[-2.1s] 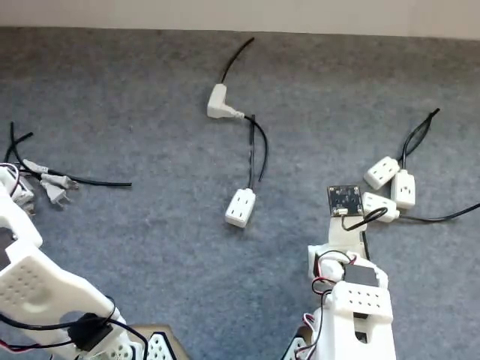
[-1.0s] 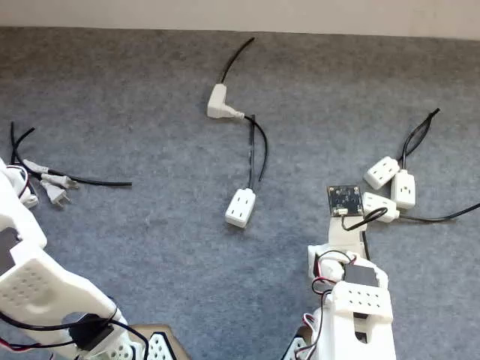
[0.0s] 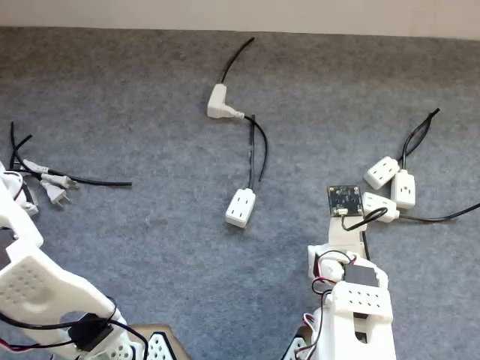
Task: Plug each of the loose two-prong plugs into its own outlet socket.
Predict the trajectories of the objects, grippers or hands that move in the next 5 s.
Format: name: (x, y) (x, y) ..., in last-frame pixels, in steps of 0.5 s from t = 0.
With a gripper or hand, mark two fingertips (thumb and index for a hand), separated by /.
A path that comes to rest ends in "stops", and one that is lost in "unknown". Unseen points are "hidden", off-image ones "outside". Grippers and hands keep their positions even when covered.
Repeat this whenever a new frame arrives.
white two-prong plug with black cord: (25, 200) (21, 196) hidden hidden hidden hidden (165, 139) (190, 150) (215, 161) (205, 155) (204, 158)
white two-prong plug with black cord: (59, 180) (59, 180) (74, 169) (88, 158) stops
left gripper: (20, 205)/(35, 199) (16, 200)/(29, 194) (55, 159)/(68, 155) (93, 118)/(107, 116) (121, 118)/(133, 115) (146, 129)/(155, 123) (171, 140)/(178, 132) (195, 152)/(201, 144) (219, 164)/(224, 157) (210, 158)/(215, 150) (210, 160)/(215, 152)
right gripper: (337, 238)/(348, 238) (337, 238)/(348, 238) (337, 238)/(348, 238) (337, 238)/(348, 238) (335, 236)/(346, 236) (332, 233)/(343, 233) (322, 227)/(333, 226) (283, 206)/(293, 203) (245, 186)/(254, 180) (239, 172)/(252, 164) (236, 164)/(253, 155)

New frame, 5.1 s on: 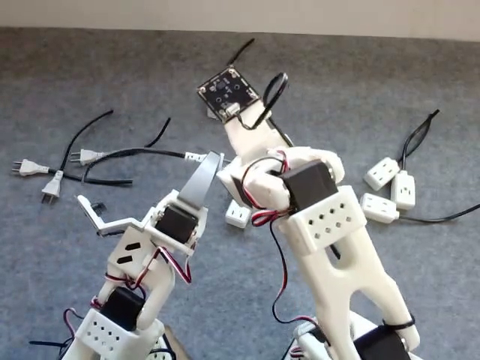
white two-prong plug with black cord: (204, 159) (201, 159) (184, 180) (166, 201) (155, 214) (165, 200) hidden hidden hidden hidden hidden
left gripper: (211, 160)/(215, 153) (207, 159)/(211, 151) (185, 179)/(192, 174) (163, 198)/(172, 196) (147, 211)/(159, 211) (157, 188)/(169, 186) (167, 152)/(179, 156) (206, 193)/(218, 200) (225, 208)/(237, 215) stops
right gripper: (235, 163)/(253, 153) (239, 148)/(254, 139) (295, 153)/(311, 149) (352, 158)/(367, 159) (402, 168)/(417, 173) (417, 201)/(430, 208) (397, 246)/(409, 251) (385, 257)/(396, 261) (378, 263)/(389, 268) stops

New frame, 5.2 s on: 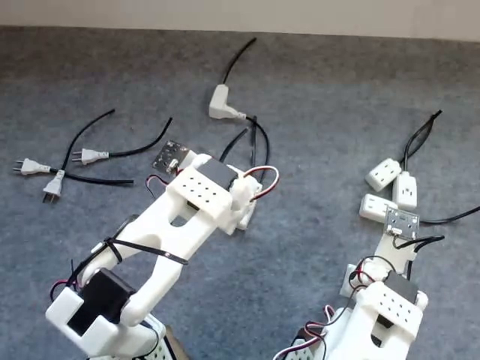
white two-prong plug with black cord: hidden hidden hidden hidden hidden hidden hidden (241, 200) (243, 203) (248, 205) (252, 207)
white outlet socket with black cord: (242, 209) (242, 208) (238, 206) (235, 208) (239, 213) (235, 216) (239, 215) (246, 214) (251, 214) (257, 215) (262, 217)
white outlet socket with black cord: (379, 208) (379, 208) (379, 208) (379, 208) (379, 208) (379, 208) (379, 208) (379, 208) (381, 208) (387, 211) (390, 212)
left gripper: (229, 208)/(240, 215) (229, 206)/(240, 213) (225, 201)/(236, 207) (223, 200)/(234, 205) (235, 205)/(244, 210) (230, 205)/(235, 214) (233, 205)/(234, 218) (237, 205)/(236, 221) (241, 207)/(239, 224) (246, 208)/(244, 224) (251, 209)/(249, 225)

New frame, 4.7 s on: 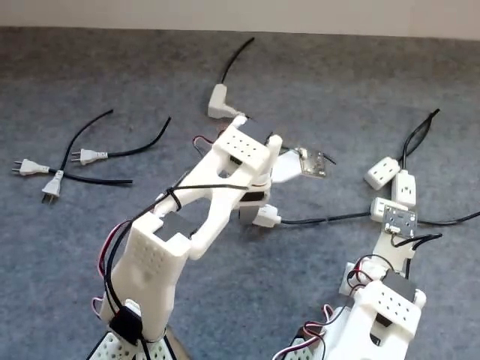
white two-prong plug with black cord: (251, 205) (253, 208) (253, 210) hidden hidden hidden hidden hidden hidden (185, 85) (185, 85)
white outlet socket with black cord: (260, 215) (263, 219) (263, 221) (263, 221) (263, 221) (262, 204) (248, 164) (220, 111) (206, 93) stops
joined white plug and socket: (222, 105) (222, 105) (222, 105) (222, 105) (222, 105) (222, 105) (221, 102) (212, 90) (202, 79) stops
left gripper: (249, 208)/(247, 223) (253, 209)/(250, 227) (221, 178)/(217, 198) (248, 198)/(246, 219) (275, 218)/(274, 239) (257, 196)/(257, 219) (241, 157)/(246, 179) (210, 106)/(222, 127) (182, 86)/(198, 105) (129, 98)/(154, 108) (53, 141)/(85, 135)
human hand: outside outside outside outside outside outside outside (68, 358)/(83, 351) (73, 358)/(91, 344) outside outside

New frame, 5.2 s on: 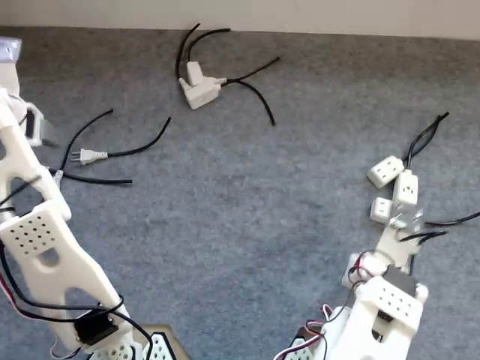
white outlet socket with black cord: (390, 212) (390, 212) (390, 212) (390, 210) (372, 196) (269, 174) (209, 192) (202, 202) stops
white outlet socket with black cord: (386, 171) (386, 171) (386, 171) (386, 170) (378, 158) (373, 155) stops
white outlet socket with black cord: (406, 189) (406, 189) (406, 189) (403, 187) (394, 178) (389, 175) stops
left gripper: (23, 157)/(57, 146) (41, 196)/(71, 187) (41, 197)/(71, 190) (41, 197)/(71, 190) (39, 197)/(68, 190) (39, 196)/(63, 194) (39, 196)/(62, 193) (41, 194)/(68, 187) (45, 191)/(73, 187) (49, 187)/(74, 189) (51, 183)/(67, 186)
right gripper: (377, 259)/(389, 264) (407, 223)/(426, 238) (397, 196)/(404, 226) (395, 196)/(400, 222) (374, 183)/(384, 206) (265, 160)/(282, 178) (202, 179)/(223, 195) (193, 172)/(225, 189) (227, 113)/(261, 124) (241, 89)/(277, 97) (244, 87)/(280, 96)

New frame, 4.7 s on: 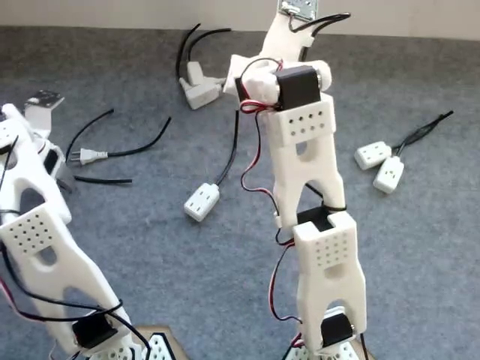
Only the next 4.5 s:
white two-prong plug with black cord: (59, 182) (59, 184) (58, 188) (57, 184) (60, 166) (66, 135) (75, 111) (100, 122) (135, 132) (147, 133)
left gripper: (50, 186)/(73, 190) (50, 188)/(66, 191) (48, 193)/(65, 197) (49, 185)/(64, 189) (52, 166)/(66, 167) (60, 136)/(73, 131) (69, 114)/(82, 103) (92, 124)/(104, 111) (136, 132)/(134, 122) (149, 133)/(146, 124)
right gripper: (242, 88)/(277, 96) (247, 87)/(282, 96) (250, 86)/(285, 95) (250, 86)/(285, 95) (256, 95)/(291, 102) (271, 116)/(305, 118) (284, 137)/(317, 134) (278, 157)/(311, 150) (233, 174)/(263, 159) (203, 183)/(230, 165)

